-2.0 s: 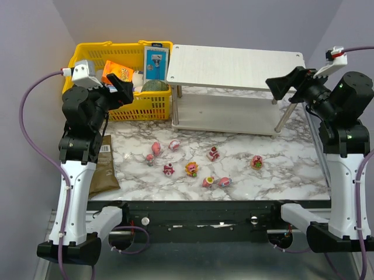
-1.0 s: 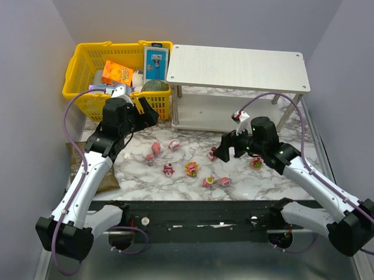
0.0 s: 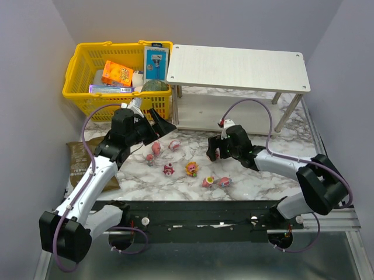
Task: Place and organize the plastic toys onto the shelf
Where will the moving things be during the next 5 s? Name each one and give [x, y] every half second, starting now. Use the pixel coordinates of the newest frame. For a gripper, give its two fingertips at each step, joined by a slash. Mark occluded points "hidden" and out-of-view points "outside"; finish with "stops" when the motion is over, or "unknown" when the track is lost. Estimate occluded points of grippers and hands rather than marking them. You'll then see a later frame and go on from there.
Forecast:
pink bear toy with strawberry cake: [213, 154] hidden hidden [221, 122] [235, 103] [249, 96] hidden hidden [285, 78] stops
robot's left gripper: [162, 134]/[176, 126] [162, 132]/[175, 125] [162, 132]/[175, 125] [161, 131]/[174, 124] [163, 129]/[175, 124] [164, 128]/[176, 123] stops
robot's right gripper: [207, 152]/[223, 147] [207, 155]/[219, 151] [209, 150]/[219, 147] [214, 122]/[225, 118] [228, 103]/[241, 99] [242, 92]/[258, 90] [268, 78]/[284, 80] [277, 78]/[292, 82] [280, 75]/[294, 80] [279, 75]/[293, 81] [274, 74]/[295, 82]

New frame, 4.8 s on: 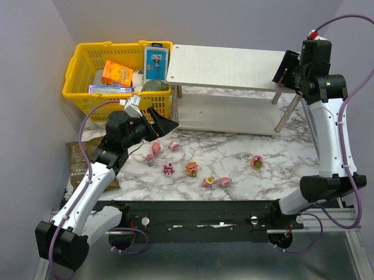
robot's left gripper: [166, 128]/[178, 123] [166, 128]/[178, 123] [165, 123]/[176, 122] [161, 126]/[174, 123] [148, 123]/[164, 118] [137, 126]/[153, 119] [118, 135]/[136, 124] [118, 139]/[137, 128] [118, 139]/[137, 129] [117, 140]/[136, 129] [120, 136]/[138, 125]
robot's right gripper: [276, 75]/[295, 82] [275, 74]/[299, 81] [271, 79]/[294, 82] [244, 113]/[263, 107] [212, 152]/[227, 144] [172, 170]/[187, 158] [158, 167]/[174, 160] [160, 171]/[174, 167] [160, 171]/[172, 168] [163, 169]/[172, 166] [179, 130]/[189, 126]

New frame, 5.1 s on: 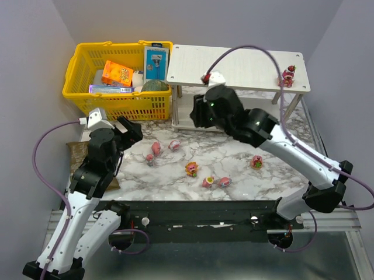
robot's left gripper: [121, 133]/[140, 123] [126, 127]/[145, 119] [126, 124]/[146, 117] stops
robot's right gripper: [190, 115]/[201, 113] [233, 93]/[244, 91] [245, 83]/[256, 81] [247, 79]/[258, 78] [244, 79]/[260, 78] [247, 80]/[258, 78] [248, 79]/[258, 76] [244, 81]/[256, 77] [241, 82]/[259, 75] [244, 78]/[264, 71] [252, 75]/[274, 64]

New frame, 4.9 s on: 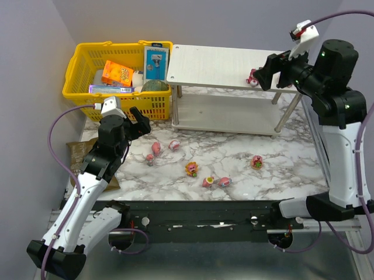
pink bear toy with sunflower hood: [192, 169] [192, 169] [192, 169] [192, 169] [192, 169] [192, 169] hidden hidden hidden [224, 79] [223, 77]
robot's right gripper: [253, 71]/[276, 62] [216, 137]/[228, 120] [192, 164]/[205, 151] [189, 167]/[203, 156] [181, 174]/[197, 165] [181, 173]/[197, 164] [184, 170]/[196, 164] [180, 130]/[194, 126] [212, 76]/[229, 76] [216, 77]/[233, 76] [214, 75]/[230, 74]

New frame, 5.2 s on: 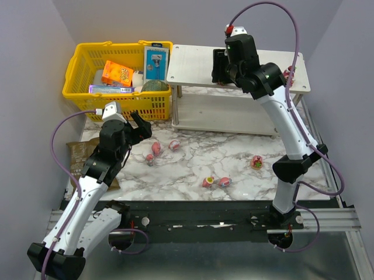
robot's right gripper: [212, 73]/[228, 72] [211, 70]/[227, 69] [209, 68]/[226, 67] [213, 70]/[229, 70] [212, 66]/[228, 66] [212, 65]/[228, 64] [210, 67]/[230, 67] [208, 67]/[232, 66] [218, 56]/[244, 54] [245, 111]/[269, 109] [240, 156]/[260, 160]

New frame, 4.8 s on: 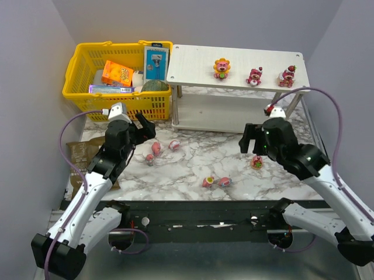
pink strawberry tart toy: [257, 162] hidden [257, 162] [256, 162] [251, 162] [236, 155] [216, 129] [200, 92] [193, 74] [195, 76] [195, 77]
robot's right gripper: [240, 140]/[262, 141] [241, 157]/[260, 162] [248, 160]/[264, 166] [251, 158]/[263, 163] [252, 160]/[254, 161] [236, 155]/[242, 156] [217, 133]/[223, 134] [197, 85]/[205, 85] [191, 73]/[199, 73] [194, 76]/[201, 75] [194, 76]/[202, 75]

